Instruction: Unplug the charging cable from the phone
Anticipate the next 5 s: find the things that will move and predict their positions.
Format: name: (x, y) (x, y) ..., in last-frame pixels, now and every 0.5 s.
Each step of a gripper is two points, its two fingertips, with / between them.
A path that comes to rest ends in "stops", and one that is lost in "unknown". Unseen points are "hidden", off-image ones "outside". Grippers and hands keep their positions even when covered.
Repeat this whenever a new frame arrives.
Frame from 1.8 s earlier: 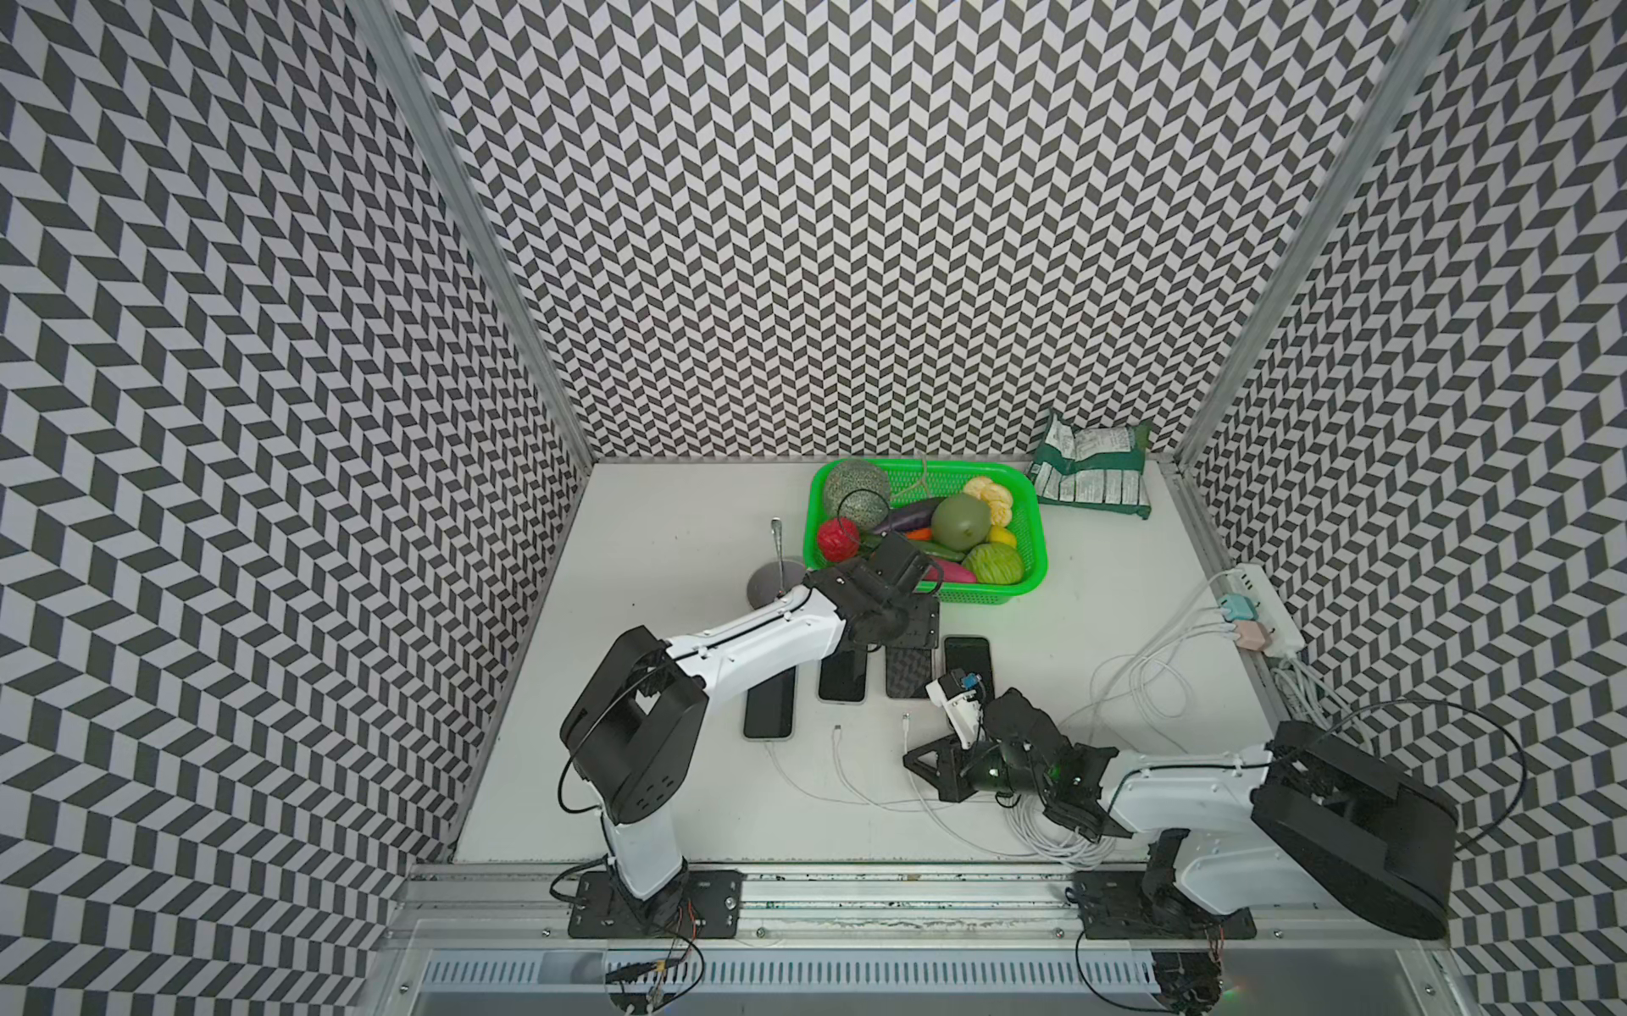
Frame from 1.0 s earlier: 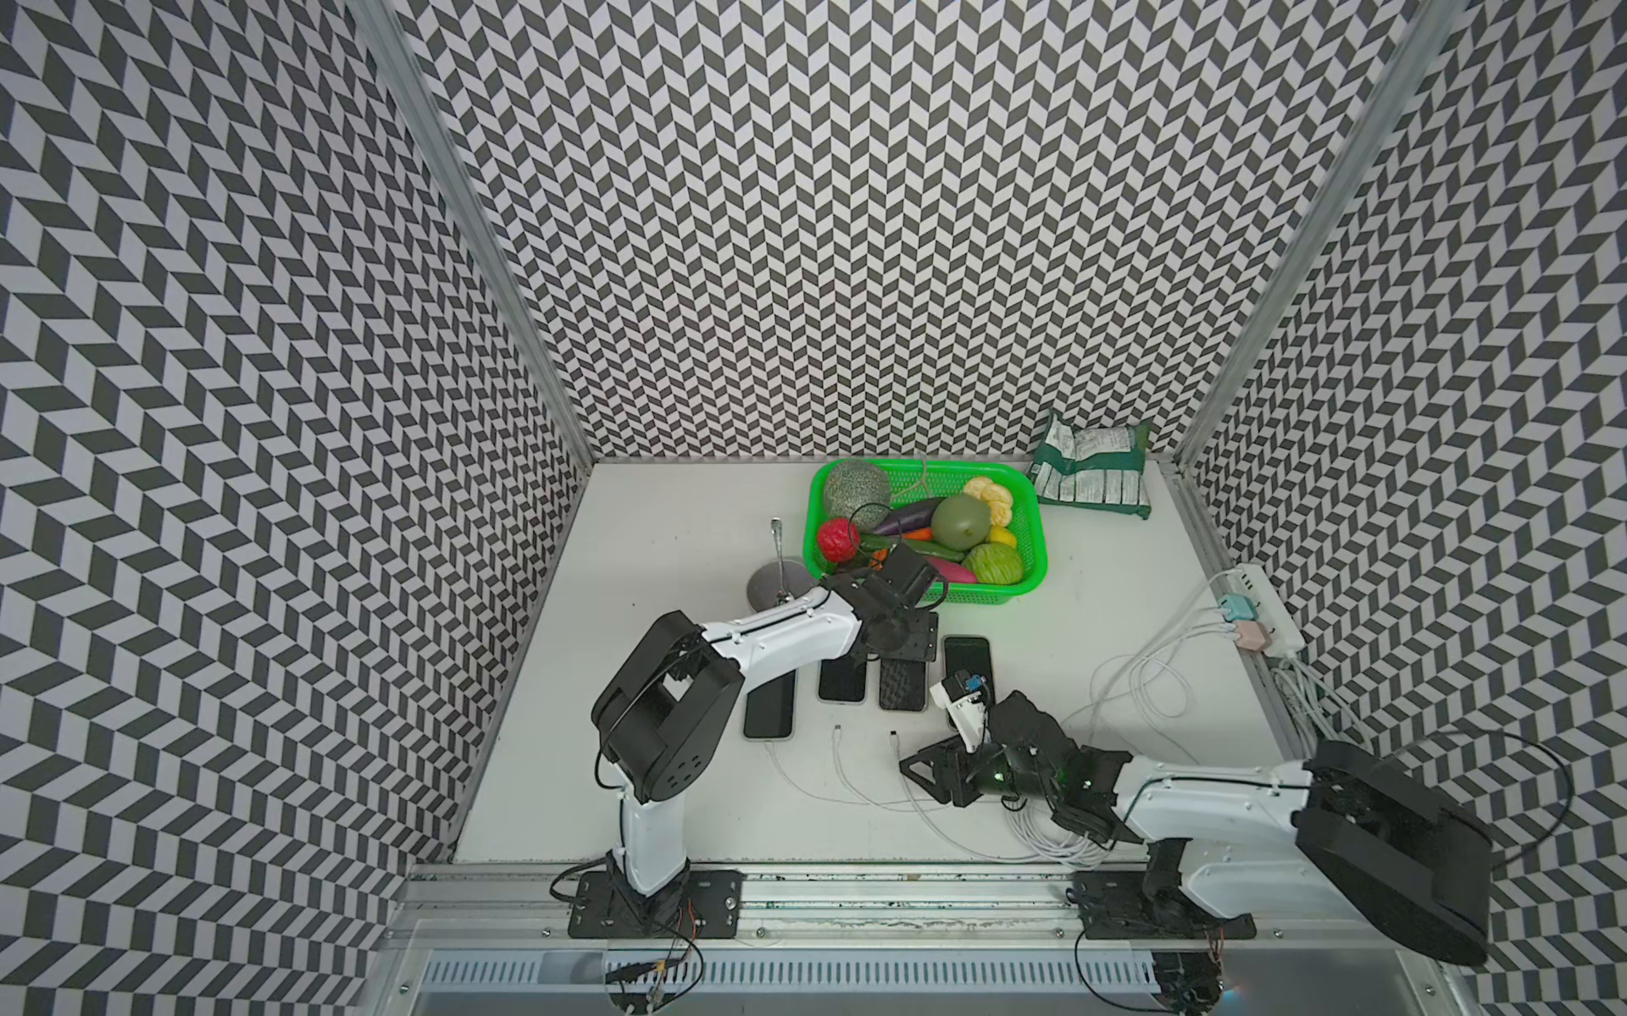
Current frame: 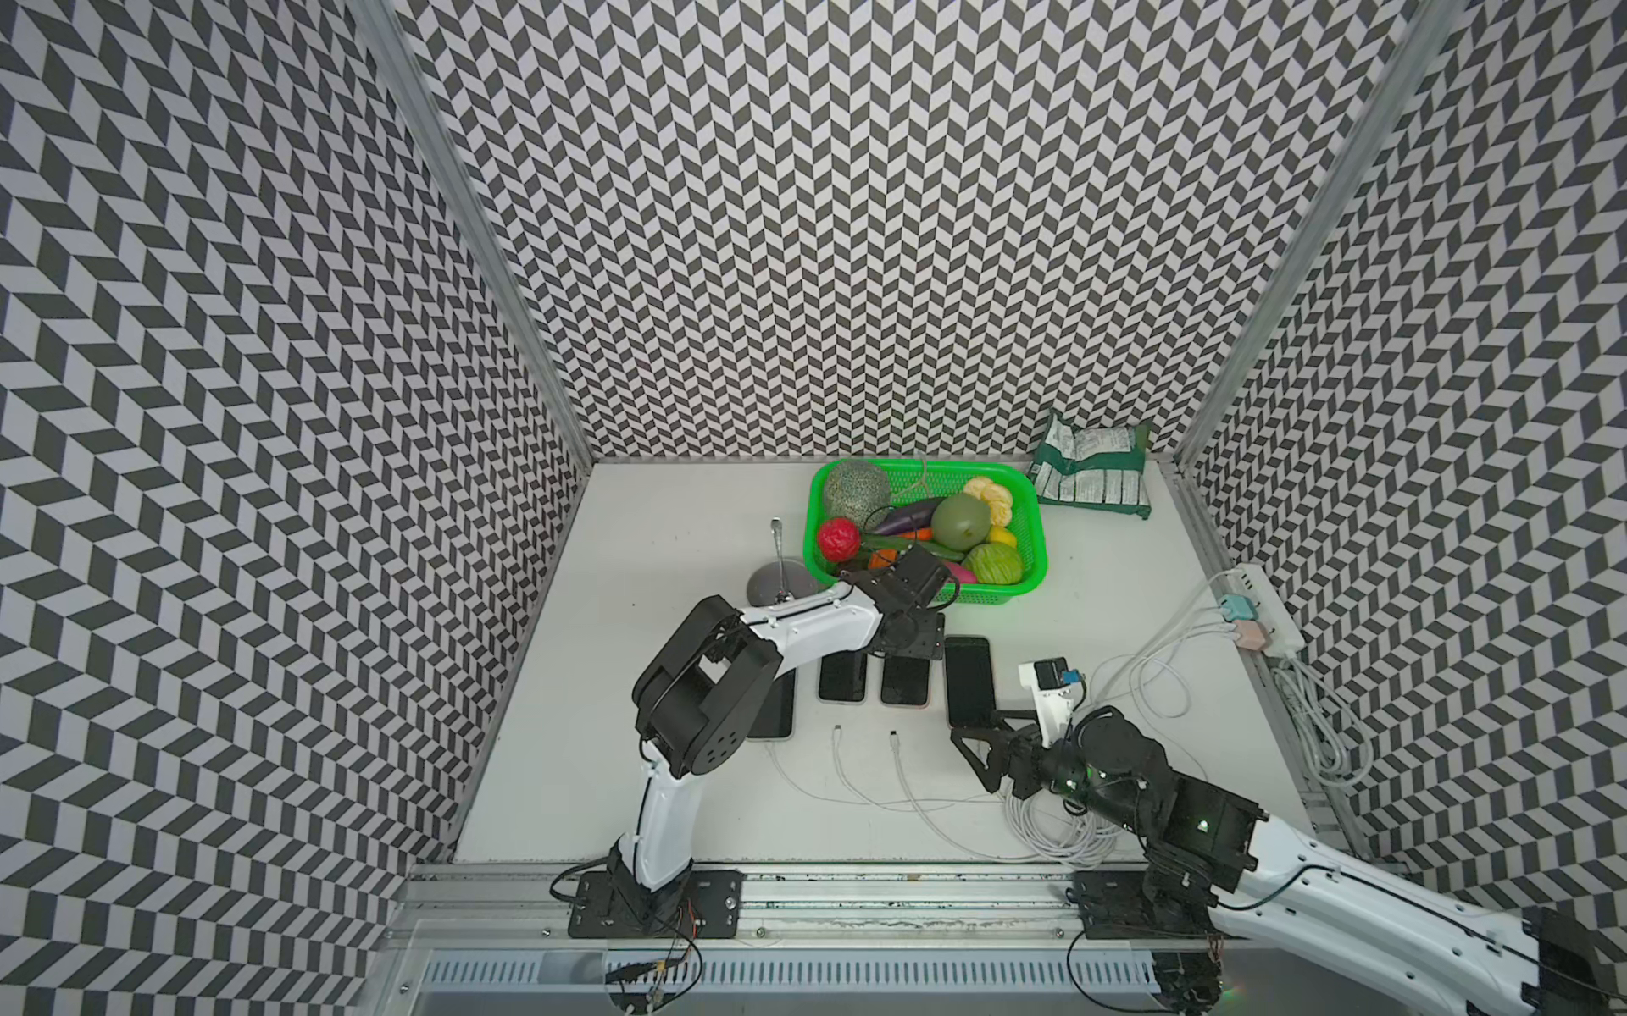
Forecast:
robot's left gripper: (888, 639)/(934, 643) (883, 637)/(941, 641) (892, 643)/(952, 649) (936, 644)/(998, 656) (958, 658)/(1020, 674) (974, 663)/(1036, 680) (972, 662)/(1034, 681) (958, 645)/(1020, 661) stops
robot's right gripper: (952, 735)/(991, 718) (957, 732)/(999, 718) (965, 721)/(1011, 712) (969, 718)/(1018, 713) stops

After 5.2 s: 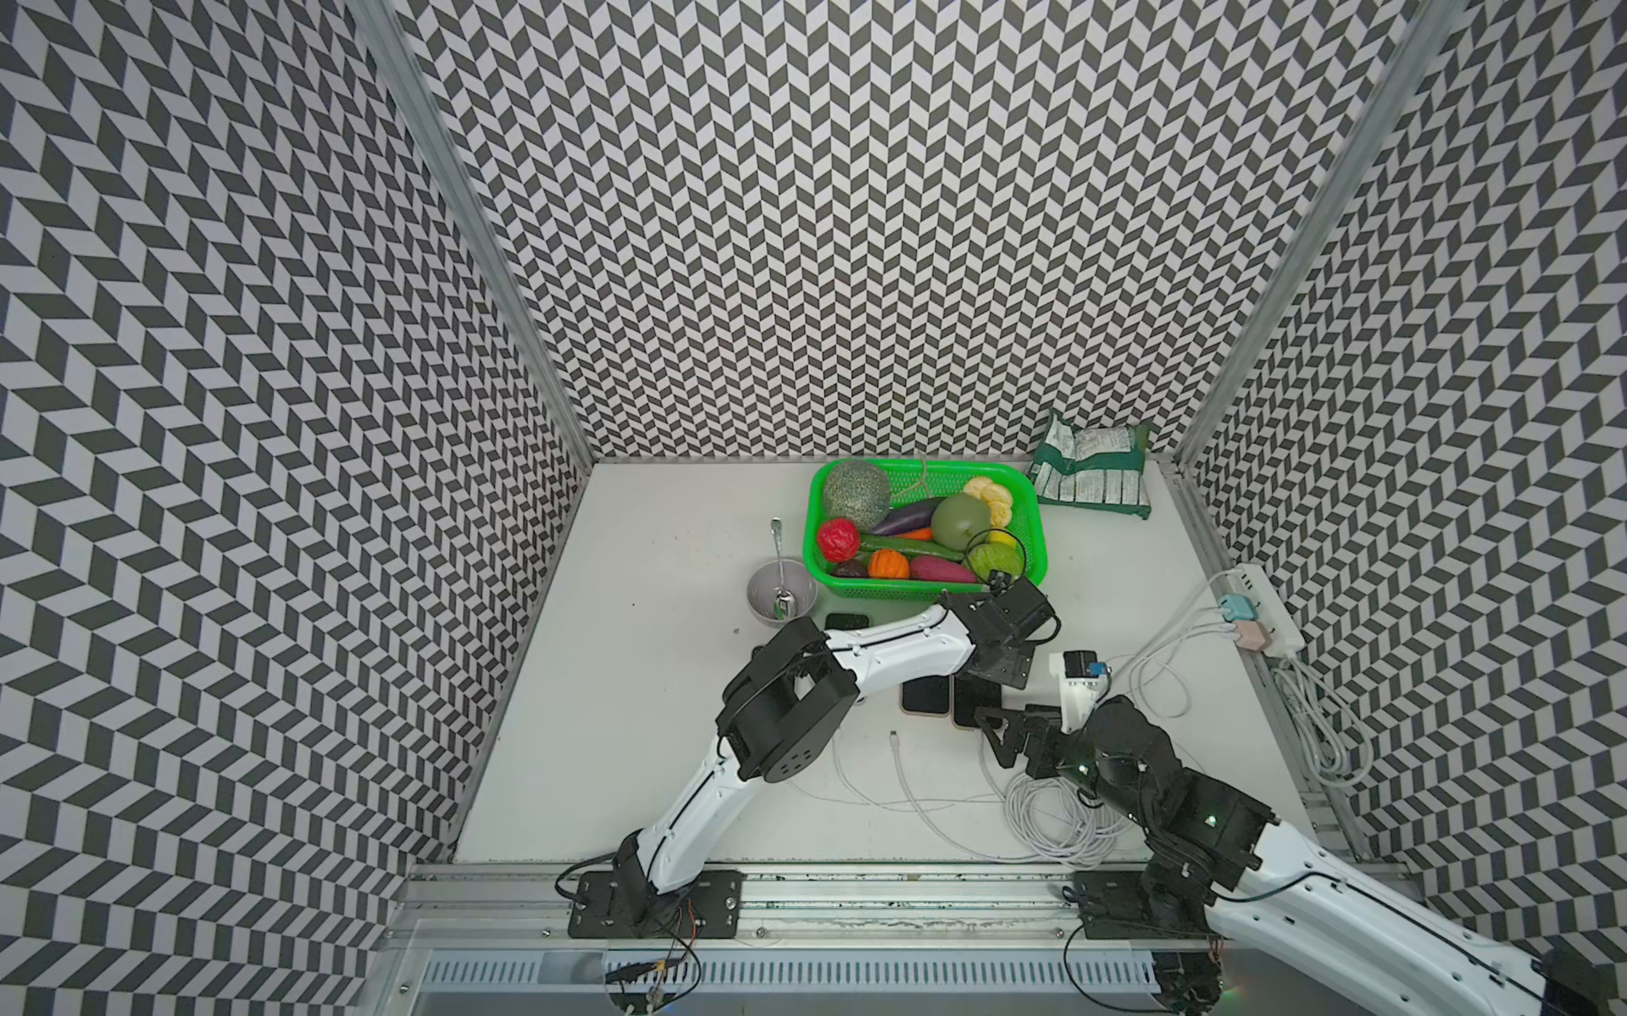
robot's left gripper: (952, 648)/(1012, 666) (928, 649)/(988, 664) (950, 657)/(1012, 677) (952, 692)/(1016, 712) (943, 704)/(1008, 722) (952, 708)/(1017, 725) (928, 702)/(991, 711) (886, 685)/(947, 686) (918, 665)/(983, 672) (951, 663)/(1015, 675) (957, 667)/(1020, 680)
robot's right gripper: (978, 712)/(1026, 710) (978, 711)/(1027, 710) (978, 711)/(1027, 710) (982, 718)/(1031, 717) (981, 721)/(1030, 719) (984, 723)/(1034, 721) (985, 699)/(1035, 699) (980, 697)/(1030, 696) (982, 689)/(1031, 690) (1008, 679)/(1057, 688) (1030, 668)/(1080, 685)

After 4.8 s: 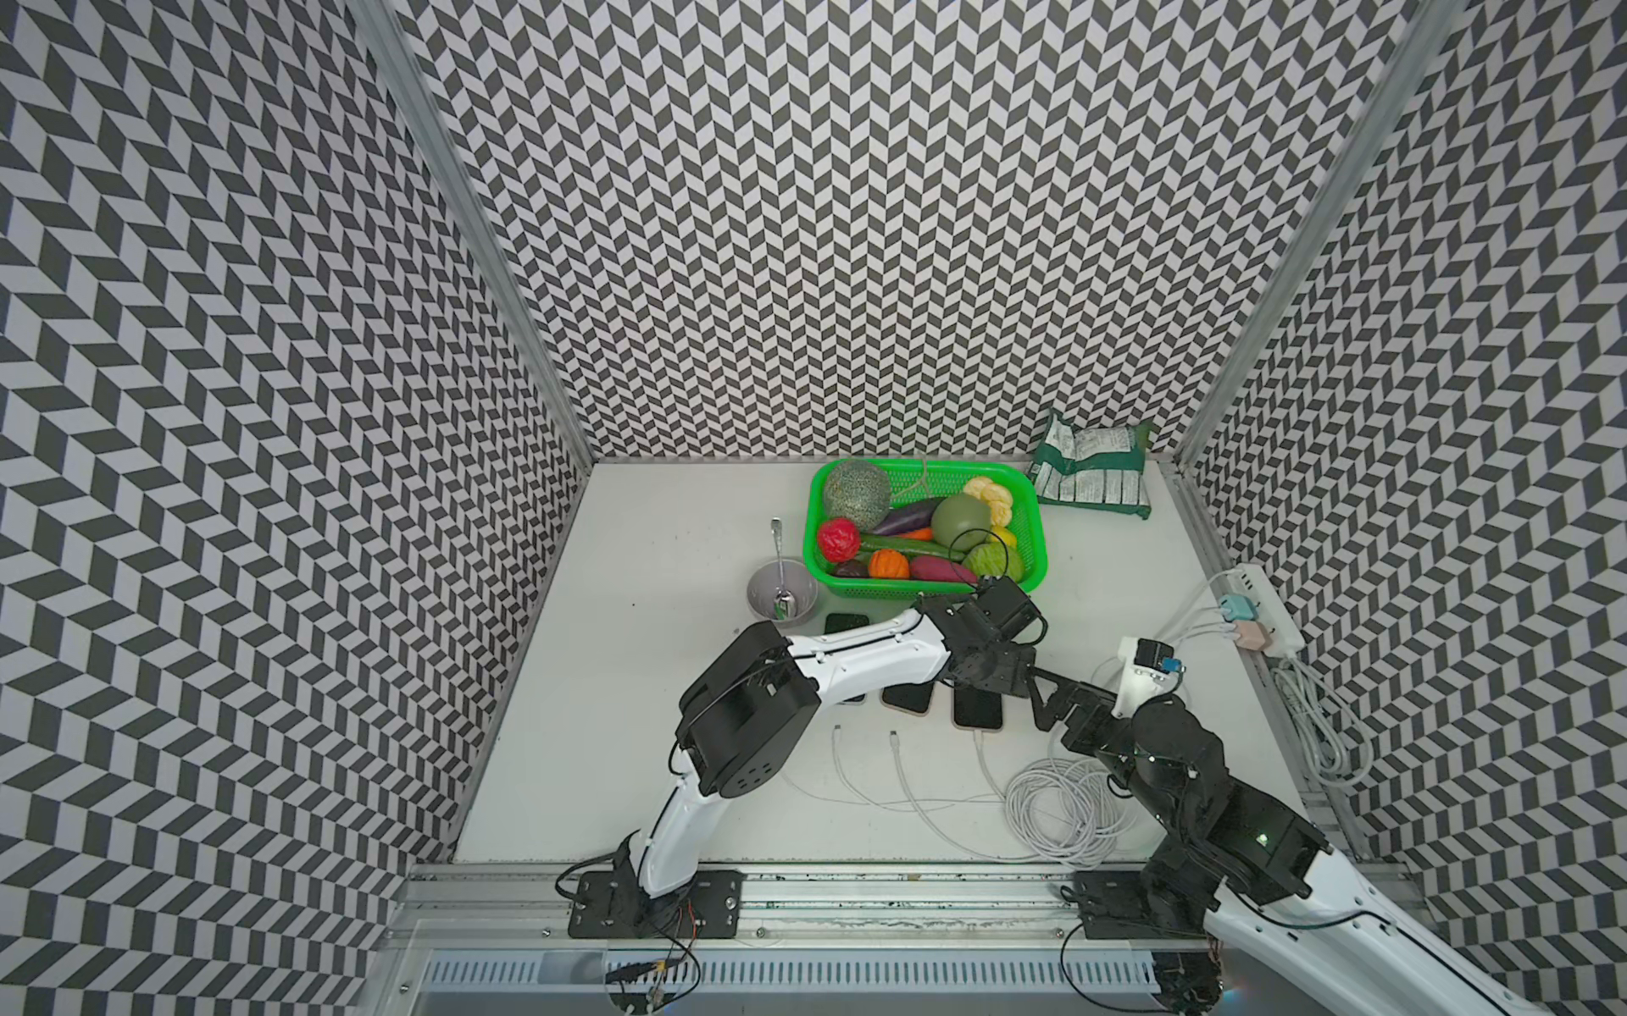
robot's left gripper: (960, 665)/(1024, 678) (956, 666)/(1019, 681) (952, 660)/(1014, 676) (949, 659)/(1011, 675) (953, 658)/(1011, 674) (957, 657)/(1006, 670) (959, 655)/(1007, 667) (960, 654)/(1008, 664) stops
robot's right gripper: (1028, 670)/(1078, 687) (1028, 669)/(1078, 685) (1020, 669)/(1069, 682) (1018, 670)/(1067, 682) (1015, 673)/(1064, 684) (1005, 683)/(1052, 690) (985, 716)/(1032, 721) (973, 727)/(1015, 731) (969, 729)/(1005, 733) (967, 734)/(994, 737) (958, 731)/(979, 732)

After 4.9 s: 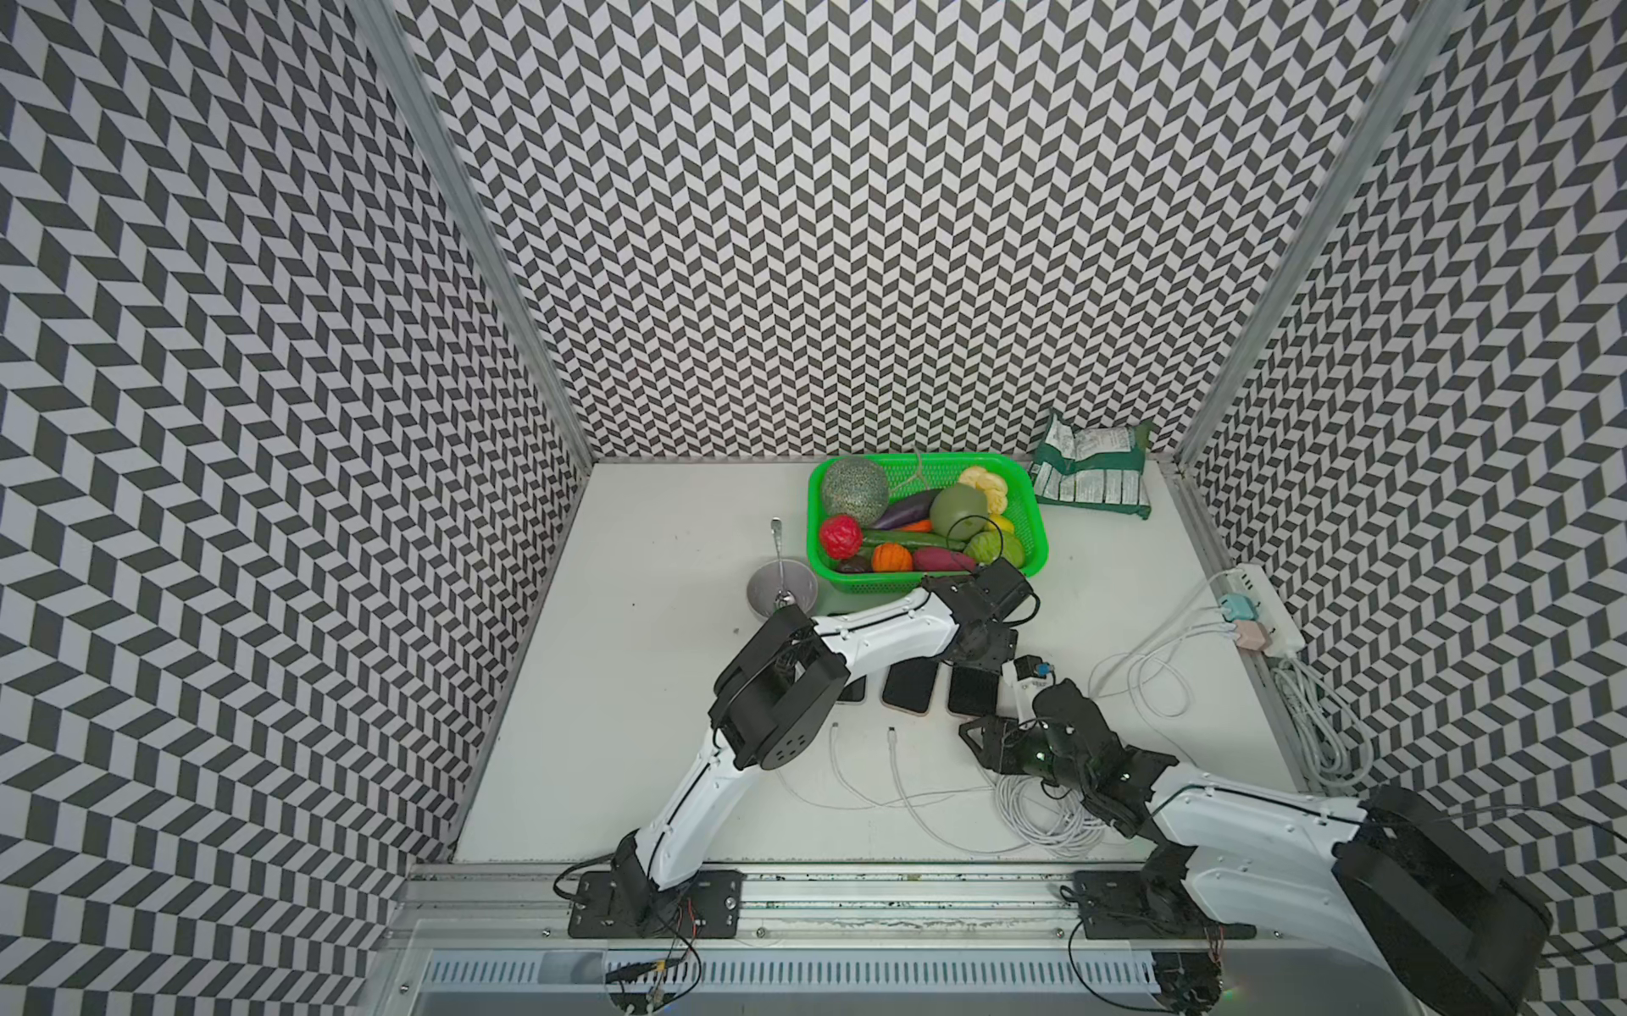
robot's left gripper: (956, 649)/(1003, 658) (954, 639)/(1001, 646) (954, 640)/(1001, 648) (958, 639)/(1005, 645) (960, 636)/(1007, 641) (959, 636)/(1009, 642) (954, 635)/(1014, 642) (955, 615)/(1019, 625) (867, 584)/(936, 590) (675, 590)/(742, 567) (612, 618)/(675, 591)
robot's right gripper: (959, 731)/(981, 732) (955, 730)/(970, 731) (965, 732)/(968, 732) (972, 734)/(974, 735) (968, 739)/(978, 739) (963, 733)/(994, 733) (972, 709)/(1018, 711) (1009, 668)/(1067, 679) (1053, 632)/(1119, 651) (1113, 597)/(1186, 628) (1105, 600)/(1174, 625)

